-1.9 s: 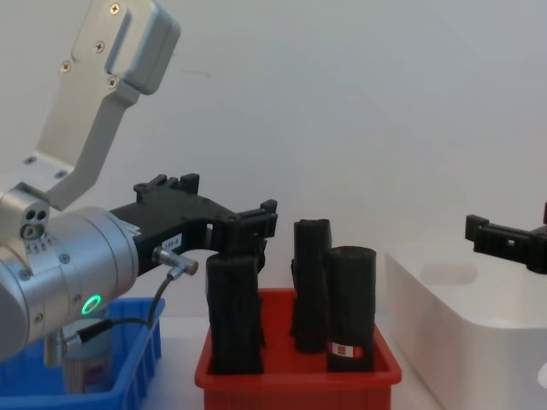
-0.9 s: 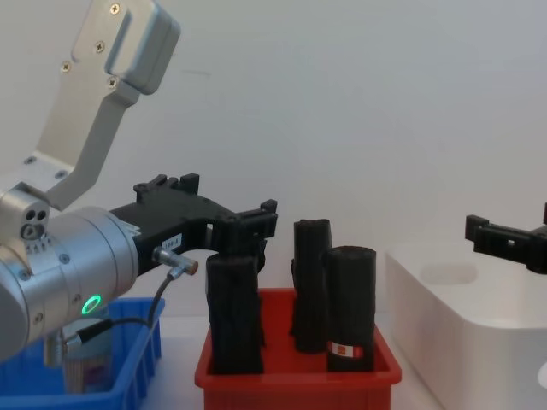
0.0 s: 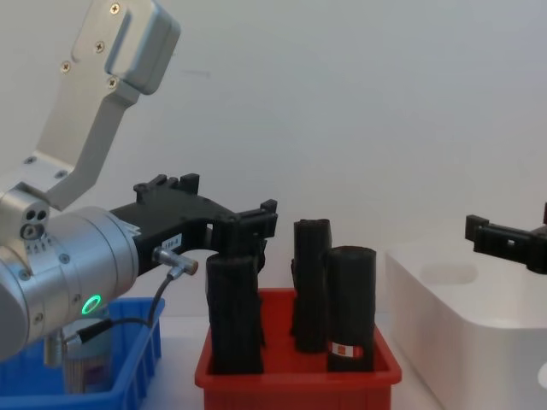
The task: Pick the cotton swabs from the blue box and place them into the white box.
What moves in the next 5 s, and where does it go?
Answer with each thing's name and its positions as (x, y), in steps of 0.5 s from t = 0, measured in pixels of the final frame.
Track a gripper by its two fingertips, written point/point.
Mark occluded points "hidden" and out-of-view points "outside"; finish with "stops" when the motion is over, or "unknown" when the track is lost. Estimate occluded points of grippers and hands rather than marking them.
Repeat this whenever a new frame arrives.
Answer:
right gripper: (473, 228)/(545, 214) (473, 228)/(545, 214) (473, 228)/(545, 214) (473, 228)/(545, 214) (473, 228)/(545, 214) (443, 224)/(513, 208) (414, 220)/(480, 201) (368, 241)/(426, 214) (351, 266)/(417, 231) (342, 279)/(406, 249) (333, 291)/(394, 268)

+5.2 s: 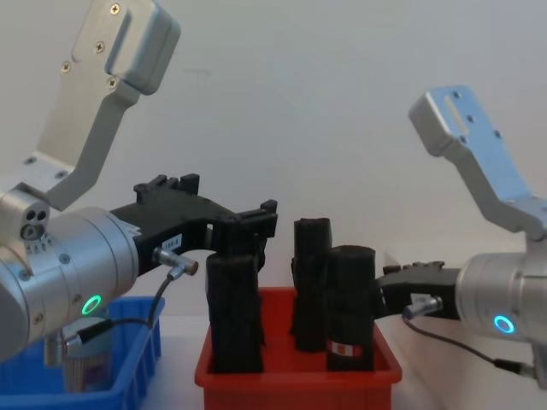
black garbage bag roll with red-white label: (350, 323) (349, 323) (348, 323) (345, 315) (345, 266) (359, 154) (401, 50) (451, 46) (454, 127) (475, 204) (487, 304)
right gripper: (329, 296)/(390, 275) (315, 282)/(375, 269) (305, 271)/(360, 264) (310, 260)/(352, 255) (316, 207)/(358, 202) (334, 97)/(377, 91) (381, 0)/(426, 0) (430, 0)/(476, 0) (431, 77)/(478, 68) (453, 91)/(506, 81) (457, 79)/(526, 68)

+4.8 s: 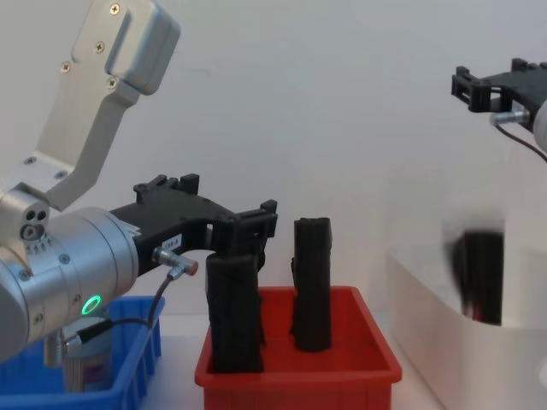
black garbage bag roll with red-white label: (480, 295) (499, 319) (506, 323) stops
left gripper: (191, 186)/(269, 214) (191, 186)/(269, 214) (138, 197)/(221, 224) (91, 222)/(176, 246) (44, 246)/(132, 268) (66, 260)/(146, 281) (94, 263)/(166, 283) (86, 272)/(157, 290) (70, 287)/(141, 301) (54, 302)/(125, 311) (50, 308)/(122, 315)
right gripper: (459, 80)/(519, 70) (454, 76)/(536, 64) stops

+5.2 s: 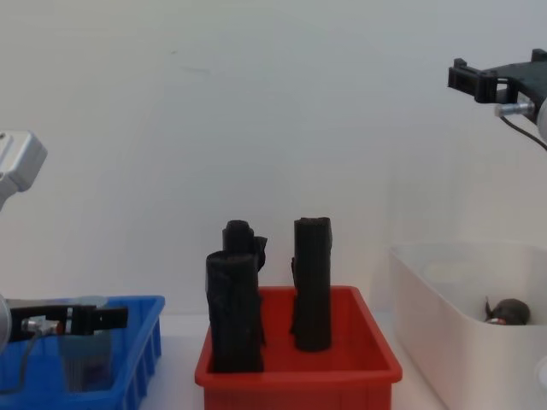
cotton swab jar with light blue lid: (86, 361) (86, 361) (86, 361) (85, 361) (84, 360) (82, 360) (81, 353) (90, 307) (126, 212) (183, 138) (208, 116)
left gripper: (49, 310)/(121, 317) (45, 322)/(118, 328) (47, 329)/(117, 335) (50, 335)/(116, 341) (52, 341)/(114, 347) (58, 341)/(110, 346) (63, 334)/(108, 339) (71, 287)/(117, 292) (105, 195)/(154, 201) (161, 120)/(210, 128) (185, 97)/(236, 105)
right gripper: (456, 73)/(538, 61) (456, 73)/(538, 61) (456, 73)/(538, 61) (456, 73)/(538, 61) (456, 73)/(538, 61) (456, 73)/(538, 61) (456, 73)/(538, 61) (456, 73)/(538, 61) (450, 72)/(531, 61) (419, 73)/(495, 59) (377, 86)/(445, 68)

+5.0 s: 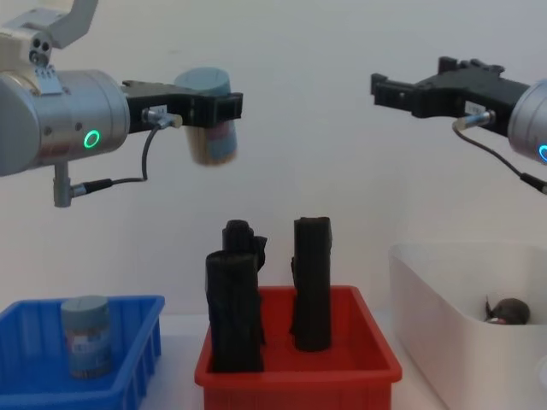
cotton swab jar with light blue lid: (208, 116) (214, 117) (223, 109) (231, 102) (238, 93) (244, 87) (257, 102) (263, 111) (266, 115) (269, 118) (271, 120)
left gripper: (185, 97)/(236, 105) (191, 97)/(242, 105) (199, 89)/(251, 97) (207, 82)/(260, 90) (214, 72)/(267, 82) (220, 67)/(274, 78) (232, 85)/(286, 93) (237, 96)/(292, 102) (240, 100)/(295, 105) (243, 102)/(298, 107) (244, 103)/(300, 108)
right gripper: (377, 86)/(445, 68) (344, 103)/(406, 82) (319, 123)/(378, 93) (294, 143)/(349, 104) (272, 156)/(327, 114) (256, 157)/(314, 118) (243, 149)/(302, 111) (239, 154)/(299, 115) (239, 157)/(300, 119) (239, 158)/(302, 123) (242, 157)/(297, 127)

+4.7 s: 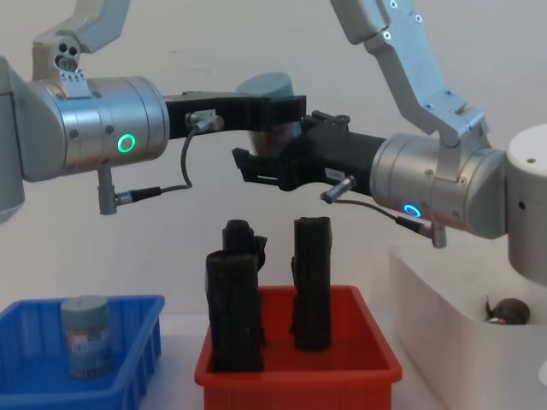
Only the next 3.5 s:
cotton swab jar with light blue lid: (270, 120) (271, 120) (272, 121) (313, 124) (376, 133) (460, 156) hidden hidden
right gripper: (239, 159)/(303, 125) (244, 156)/(294, 128) (245, 156)/(293, 130) (287, 157)/(335, 134) (350, 164)/(398, 144) (430, 182)/(480, 166) (483, 199)/(534, 184) (503, 207)/(545, 191)

